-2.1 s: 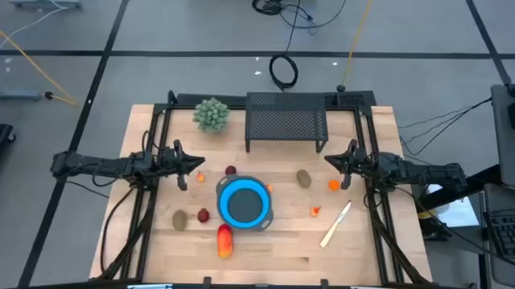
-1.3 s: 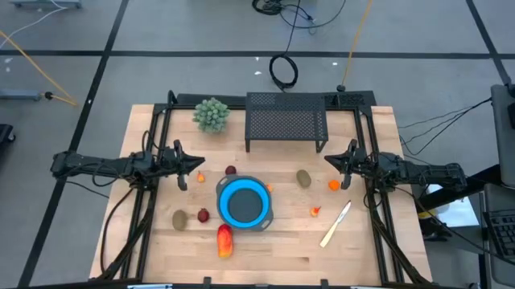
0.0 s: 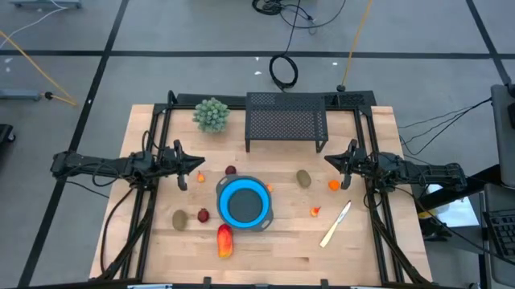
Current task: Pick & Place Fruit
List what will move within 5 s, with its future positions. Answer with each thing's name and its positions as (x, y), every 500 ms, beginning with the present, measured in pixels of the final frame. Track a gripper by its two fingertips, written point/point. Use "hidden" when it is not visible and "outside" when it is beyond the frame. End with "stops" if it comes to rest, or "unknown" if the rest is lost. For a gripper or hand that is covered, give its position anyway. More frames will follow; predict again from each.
robot's right gripper: (324, 159)/(324, 159) (325, 155)/(325, 155) (329, 149)/(329, 149) (327, 157)/(327, 157) (317, 160)/(317, 160) (296, 176)/(296, 176) (289, 180)/(289, 180) (281, 181)/(281, 181) (273, 184)/(273, 184) (258, 185)/(258, 182) (254, 189)/(254, 180)

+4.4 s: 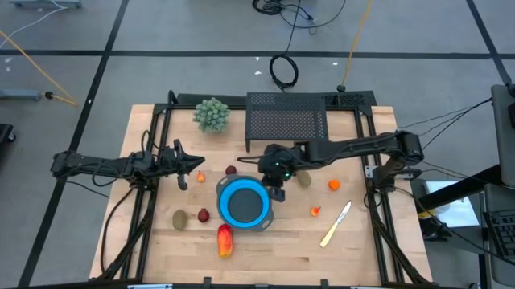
blue and gray colander: (245, 203) (245, 203) (245, 203) (245, 203) (245, 203) (245, 204) (246, 207) (248, 208) (251, 206) (250, 199) (241, 159)
robot's right gripper: (262, 185)/(262, 183) (254, 189)/(254, 181) (262, 188)/(264, 178) (266, 189)/(271, 181) (263, 189)/(268, 183) (262, 190)/(265, 187) (260, 189)/(260, 188) (257, 188)/(257, 188) (260, 180)/(260, 179) (254, 173)/(253, 172) (253, 135)/(253, 134)

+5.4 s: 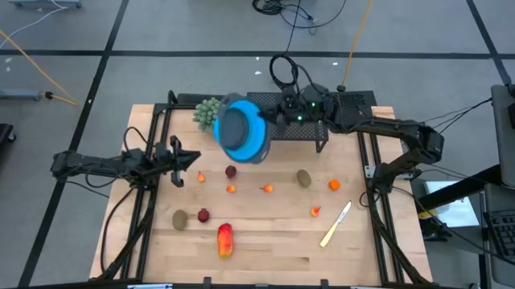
blue and gray colander: (242, 129) (259, 122) (276, 114) (286, 109) (285, 108) (284, 104) (283, 100) (279, 95) (275, 94) (273, 94) (274, 98)
robot's left gripper: (201, 153)/(201, 154) (210, 145)/(210, 146) (240, 143)/(240, 144) (266, 134)/(267, 135) (268, 128)/(268, 129) (264, 117)/(270, 124) (254, 111)/(263, 118) (248, 103)/(258, 109) (247, 99)/(257, 104) (252, 101)/(253, 101) (253, 101)/(253, 101)
robot's right gripper: (259, 113)/(259, 112) (281, 100)/(281, 100) (303, 99)/(303, 99) (306, 95)/(307, 95) (306, 95)/(306, 95) (306, 95)/(307, 94) (305, 86)/(305, 86) (304, 81)/(304, 80) (302, 83)/(302, 83) (297, 87)/(297, 86) (294, 90)/(299, 86)

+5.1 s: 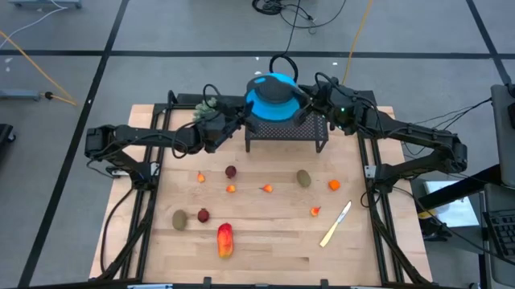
blue and gray colander: (274, 100) (270, 97) (274, 107) (270, 106) (262, 99) (260, 97) (263, 98) (266, 103) (267, 107) stops
robot's left gripper: (253, 101)/(253, 102) (250, 99)/(250, 99) (256, 110)/(256, 110) (248, 104)/(248, 104) (242, 100)/(242, 100) (239, 101)/(239, 101) (243, 97)/(243, 97) (245, 104)/(246, 104) stops
robot's right gripper: (294, 91)/(300, 86) (297, 91)/(308, 82) (311, 96)/(316, 90) (316, 109)/(316, 108) (321, 126)/(321, 126) (326, 133)/(326, 133) (326, 135)/(326, 135) stops

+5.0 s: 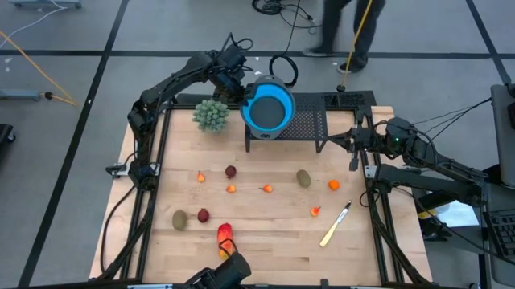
robot's left gripper: (247, 106)/(247, 106) (251, 110)/(251, 110) (249, 108)/(249, 108) (247, 108)/(251, 108) (244, 107)/(251, 107) (241, 104)/(250, 104) (237, 104)/(244, 103) (226, 95)/(234, 94) (204, 107)/(212, 109) (212, 132)/(219, 137) (212, 155)/(219, 161)

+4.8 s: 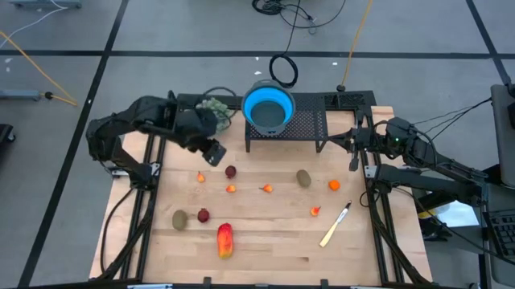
robot's left gripper: (213, 145)/(220, 151) (209, 169)/(216, 176) (222, 195)/(231, 199) (226, 221)/(236, 223) (226, 234)/(236, 236) (218, 233)/(231, 234) (214, 233)/(236, 234) (213, 235)/(235, 237) stops
robot's right gripper: (328, 138)/(328, 138) (332, 136)/(332, 136) (340, 141)/(340, 141) (338, 150)/(338, 150) (337, 153)/(337, 153) stops

